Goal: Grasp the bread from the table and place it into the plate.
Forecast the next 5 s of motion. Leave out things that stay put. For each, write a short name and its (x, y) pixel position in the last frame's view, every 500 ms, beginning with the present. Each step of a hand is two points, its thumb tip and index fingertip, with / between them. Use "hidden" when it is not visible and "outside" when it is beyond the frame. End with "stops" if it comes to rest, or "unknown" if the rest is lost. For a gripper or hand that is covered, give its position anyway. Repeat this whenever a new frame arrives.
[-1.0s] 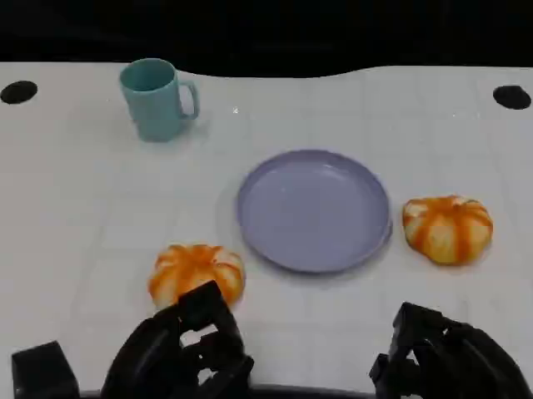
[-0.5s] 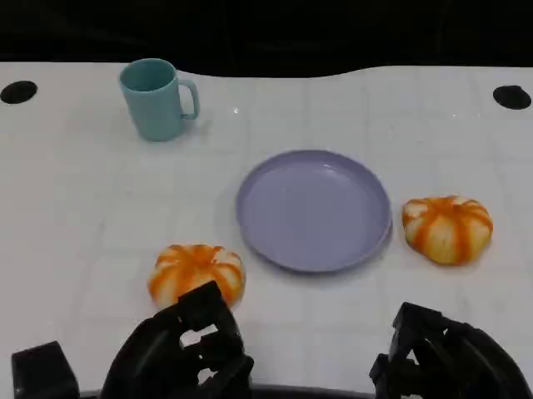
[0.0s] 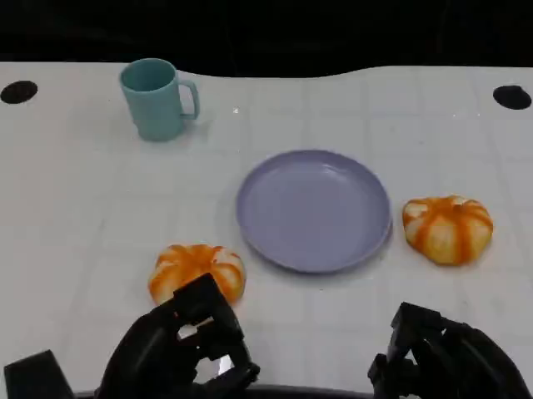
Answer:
orange-striped bread bun: (197, 284) (197, 284) (197, 284) (197, 284) (198, 281) (200, 274) (199, 267) (210, 253) (242, 224) (275, 195) (296, 186)
left robot hand: (257, 370)/(247, 362) (259, 354)/(267, 265) (239, 351)/(248, 258) (220, 348)/(230, 251) (207, 336)/(219, 248) (206, 316)/(222, 249) (206, 306)/(219, 250) (215, 293)/(224, 237) (245, 264)/(255, 207) (276, 235)/(286, 178) (293, 219)/(307, 157)
right robot hand: (374, 378)/(389, 372) (370, 377)/(386, 372) (368, 377)/(384, 371) (367, 377)/(382, 371) (366, 377)/(381, 371) (366, 378)/(381, 372) (366, 379)/(382, 373) (366, 378)/(381, 372) (364, 378)/(379, 372) (363, 378)/(376, 372) (361, 378)/(374, 372)

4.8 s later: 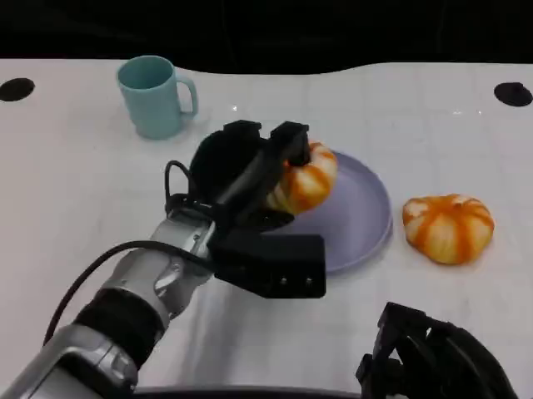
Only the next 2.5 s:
orange-striped bread bun: (295, 178) (297, 198) (299, 219) (300, 227) stops
left robot hand: (294, 218)/(305, 160) (292, 221)/(311, 153) (289, 223)/(317, 145) (289, 245)/(305, 180) (273, 288)/(264, 251) (261, 334)/(250, 342)

